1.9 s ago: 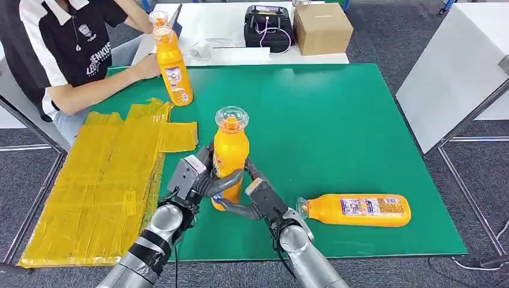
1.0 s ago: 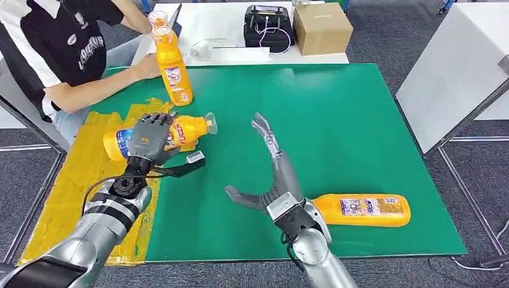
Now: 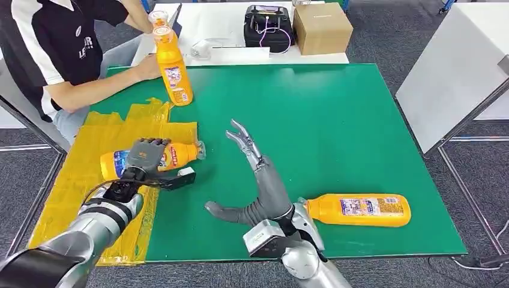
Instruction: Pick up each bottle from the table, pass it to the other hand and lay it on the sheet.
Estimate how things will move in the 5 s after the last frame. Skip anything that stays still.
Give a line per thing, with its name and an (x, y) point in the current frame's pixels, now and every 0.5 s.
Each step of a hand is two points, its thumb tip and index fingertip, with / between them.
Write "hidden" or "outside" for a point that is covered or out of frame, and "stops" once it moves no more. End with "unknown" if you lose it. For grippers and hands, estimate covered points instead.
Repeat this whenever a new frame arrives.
orange detergent bottle: (150, 159) (156, 158) (156, 159) (156, 159) (156, 158) (156, 157) (156, 157) (156, 156) (155, 151) (163, 138) (169, 119)
orange detergent bottle: (356, 210) (356, 210) (356, 210) (356, 210) (356, 210) (356, 210) (356, 210) (356, 210) (356, 210) (353, 206) (349, 199)
left robot hand: (169, 172)/(168, 140) (176, 172)/(168, 138) (179, 169)/(168, 135) (185, 163)/(171, 127) (189, 171)/(173, 133) (193, 180)/(175, 139) (197, 185)/(178, 143) (201, 186)/(182, 143) (205, 185)/(187, 142) (213, 184)/(196, 140) (221, 184)/(206, 141)
right robot hand: (207, 205)/(232, 121) (205, 204)/(230, 121) (205, 204)/(230, 120) (213, 207)/(235, 127) (254, 223)/(264, 153) (295, 238)/(294, 180) (334, 241)/(329, 191) (360, 235)/(358, 186) (371, 239)/(369, 193) (370, 228)/(371, 183) (367, 217)/(371, 176)
person's hand: (159, 56)/(165, 67) (154, 56)/(159, 66) (139, 68)/(143, 78) (153, 122)/(146, 138) (151, 128)/(141, 142) (149, 134)/(136, 147) (148, 139)/(132, 151) (146, 139)/(131, 151) (144, 135)/(130, 148) (150, 119)/(140, 141) (157, 106)/(157, 127)

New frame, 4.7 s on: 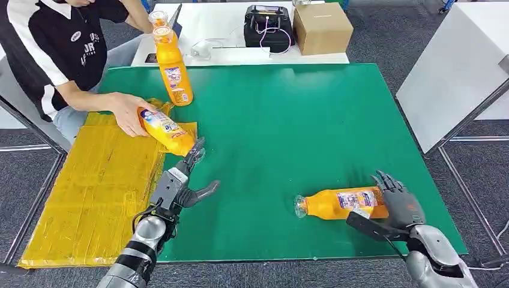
orange detergent bottle: (167, 133) (170, 109) (173, 86) stops
orange detergent bottle: (351, 204) (348, 195) (345, 187) (317, 183) (275, 151) (255, 153) (235, 155) (225, 157) (221, 159) stops
left robot hand: (219, 183)/(203, 139) (223, 185)/(208, 142) (227, 186)/(213, 145) (235, 192)/(224, 149) (260, 195)/(250, 150) (255, 189)/(240, 148) (250, 183)/(230, 146) (245, 178)/(226, 142) (239, 174)/(225, 136) (237, 173)/(226, 136) (235, 169)/(222, 136)
right robot hand: (369, 221)/(372, 177) (365, 214)/(369, 176) (362, 206)/(367, 175) (332, 204)/(339, 172) (301, 189)/(303, 146) (274, 192)/(278, 153) (246, 194)/(254, 160) (233, 196)/(243, 164) (229, 198)/(240, 167) (227, 202)/(240, 169) (226, 207)/(241, 171)
person's hand: (155, 111)/(147, 134) (158, 102)/(164, 122) (161, 94)/(181, 109) (148, 49)/(154, 53) (156, 56)/(161, 65) stops

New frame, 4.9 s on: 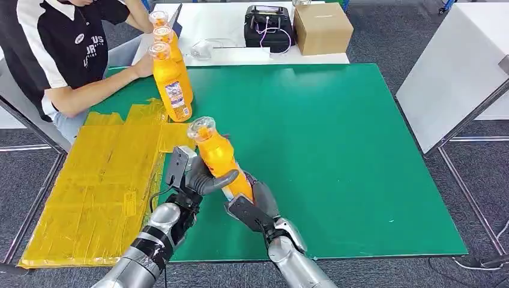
orange detergent bottle: (223, 162) (208, 152) (192, 142) (164, 134) (146, 143) (147, 160) (150, 167) (159, 160) stops
left robot hand: (237, 172)/(227, 137) (225, 160)/(201, 132) (214, 148)/(175, 127) (183, 149)/(162, 115) (167, 155)/(155, 122) (164, 173)/(161, 140) (167, 181)/(165, 144) (174, 184)/(168, 143) (183, 181)/(174, 139) (186, 191)/(175, 145) (182, 212)/(170, 161)
right robot hand: (227, 204)/(241, 171) (224, 215)/(241, 173) (221, 226)/(240, 175) (229, 215)/(258, 156) (228, 212)/(259, 147) (224, 216)/(253, 146) (221, 217)/(250, 146) (221, 215)/(249, 145) (222, 215)/(251, 145) (244, 222)/(275, 153) (278, 233)/(312, 167)

